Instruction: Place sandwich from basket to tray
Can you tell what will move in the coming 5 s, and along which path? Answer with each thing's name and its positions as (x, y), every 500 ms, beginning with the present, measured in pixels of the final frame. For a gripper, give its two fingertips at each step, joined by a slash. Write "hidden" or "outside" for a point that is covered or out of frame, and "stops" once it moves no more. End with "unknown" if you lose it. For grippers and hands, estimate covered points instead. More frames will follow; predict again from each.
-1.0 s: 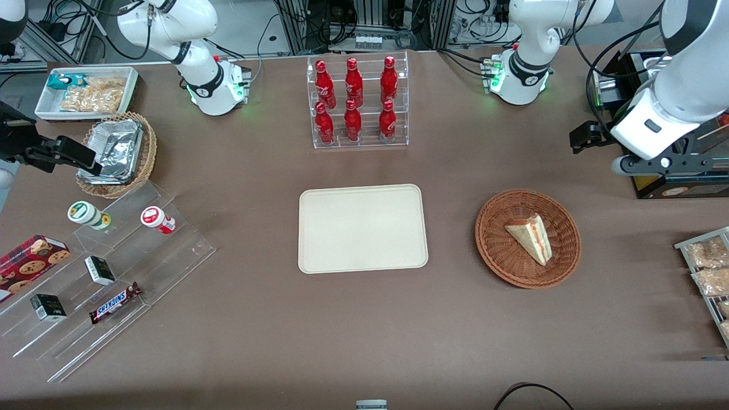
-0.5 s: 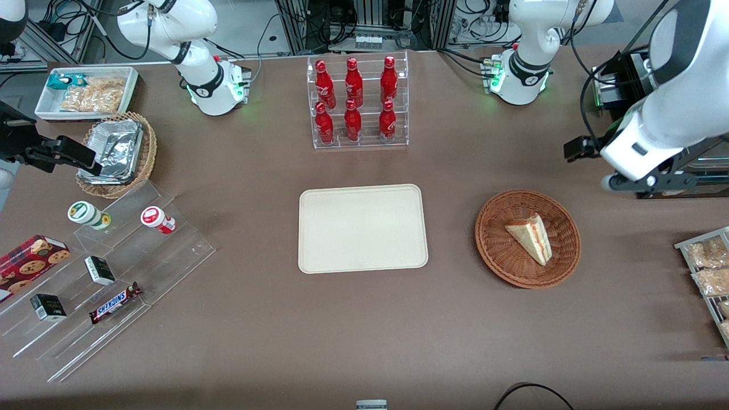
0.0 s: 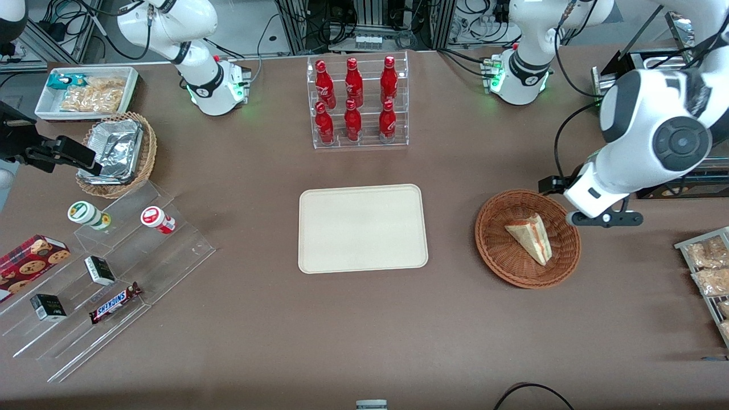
triangular sandwich: (531, 238) (531, 238) (531, 238) (531, 238) (531, 238) (531, 238) (530, 231) (497, 228) (437, 233) (386, 235) (367, 232)
gripper: (546, 192)/(585, 191) (530, 210)/(564, 206) (530, 224)/(556, 207) (531, 234)/(551, 212) (525, 236)/(544, 215) (526, 235)/(535, 223) (536, 223)/(542, 217) (493, 210)/(499, 207) (428, 213)/(433, 212) (382, 215)/(386, 214) (363, 212)/(368, 211)

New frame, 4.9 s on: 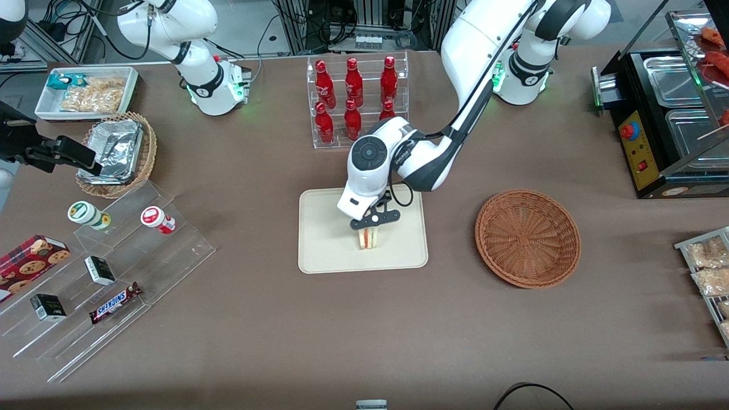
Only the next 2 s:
gripper: (365, 212)/(369, 211) (362, 216)/(369, 214) (346, 219)/(375, 212) (369, 206)/(403, 197) (450, 206)/(487, 198)

